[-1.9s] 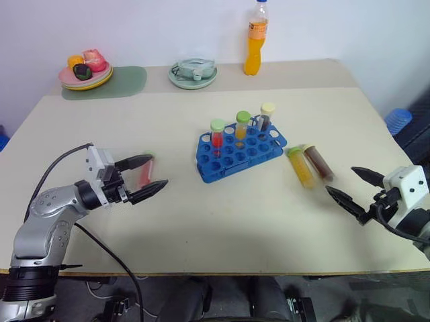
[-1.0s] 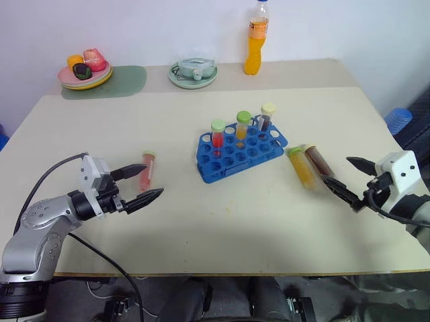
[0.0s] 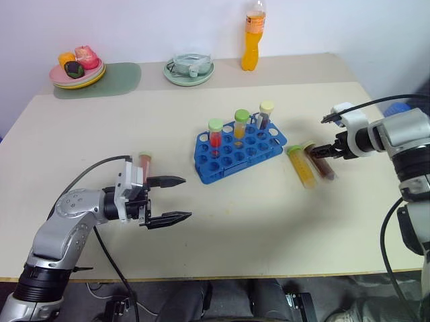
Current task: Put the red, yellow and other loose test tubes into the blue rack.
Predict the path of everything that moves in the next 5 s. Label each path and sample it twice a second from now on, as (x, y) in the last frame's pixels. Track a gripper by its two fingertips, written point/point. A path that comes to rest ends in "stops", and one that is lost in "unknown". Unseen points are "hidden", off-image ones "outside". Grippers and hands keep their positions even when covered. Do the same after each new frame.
brown test tube with cream cap: (319, 161) (325, 160) (306, 145) (279, 127) (271, 120) (263, 121) (260, 120) (264, 121) (262, 122) (262, 127) (263, 131)
yellow test tube with green cap: (301, 166) (300, 166) (296, 166) (291, 167) (287, 167) hidden hidden (286, 166) hidden hidden (290, 164)
red test tube with pale green cap: (143, 172) (143, 172) hidden hidden (132, 175) (131, 175) (130, 175) (130, 175) (130, 176) (132, 175) (133, 174)
left gripper: (187, 180)/(192, 213) (186, 187)/(193, 221) (188, 180)/(196, 212) (190, 170)/(200, 199) (192, 161)/(205, 187) (192, 157)/(208, 182) (188, 159)/(206, 184) (187, 158)/(206, 183) (189, 158)/(207, 183) (195, 157)/(212, 181) (200, 156)/(217, 180)
right gripper: (310, 154)/(316, 148) (313, 158)/(320, 151) (294, 143)/(305, 137) (270, 124)/(285, 120) (263, 114)/(278, 111) (255, 116)/(269, 113) (252, 115)/(267, 112) (255, 117)/(271, 114) (255, 120)/(270, 116) (263, 129)/(284, 120) (271, 138)/(298, 123)

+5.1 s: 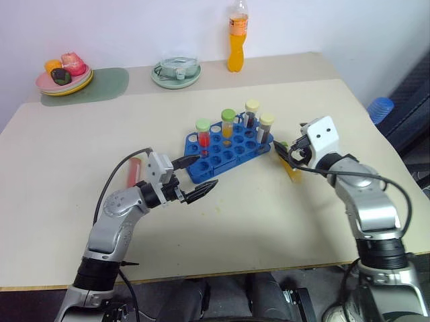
yellow test tube with green cap: (290, 164) (292, 164) (292, 163) (299, 161) (292, 165) (240, 145) (238, 140) (237, 136) (238, 134) (234, 139) (238, 144)
left gripper: (201, 156)/(218, 180) (210, 154)/(226, 178) (209, 155)/(225, 179) (208, 158)/(225, 182) (208, 158)/(223, 182) (206, 157)/(222, 182) (202, 158)/(219, 182) (198, 159)/(216, 182) (196, 160)/(214, 182) (196, 159)/(214, 182) (176, 151)/(197, 167)
right gripper: (273, 140)/(300, 124) (279, 160)/(288, 154) (276, 157)/(285, 151) (284, 156)/(291, 149) (275, 161)/(285, 150) (228, 138)/(245, 127) (228, 132)/(245, 124) (228, 127)/(245, 121) (229, 124)/(247, 117) (224, 132)/(245, 115) (236, 145)/(254, 125)

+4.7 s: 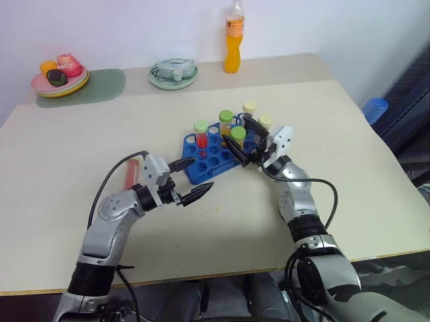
brown test tube with cream cap: (263, 133) (264, 134) (265, 134) (271, 135) stops
yellow test tube with green cap: (236, 144) (240, 144) (243, 143) (248, 144) stops
red test tube with pale green cap: (131, 176) (133, 176) (135, 176) (140, 173) (138, 173) (132, 172) (165, 161) (197, 150) (224, 142) (228, 144) (228, 147)
left gripper: (196, 159)/(214, 182) (162, 146)/(185, 157) (128, 133)/(157, 132) (133, 142)/(142, 146) (132, 149)/(144, 157) (128, 162)/(144, 160) (161, 151)/(177, 153) (194, 141)/(209, 146) (220, 133)/(236, 141) (224, 135)/(238, 144) (224, 138)/(239, 145)
right gripper: (222, 134)/(242, 116) (245, 153)/(262, 130) (267, 172)/(282, 144) (250, 169)/(261, 136) (248, 169)/(260, 135) (250, 172)/(261, 139) (258, 173)/(270, 141) (266, 175)/(279, 143) (273, 177)/(288, 145) (279, 178)/(294, 147) (278, 174)/(295, 143)

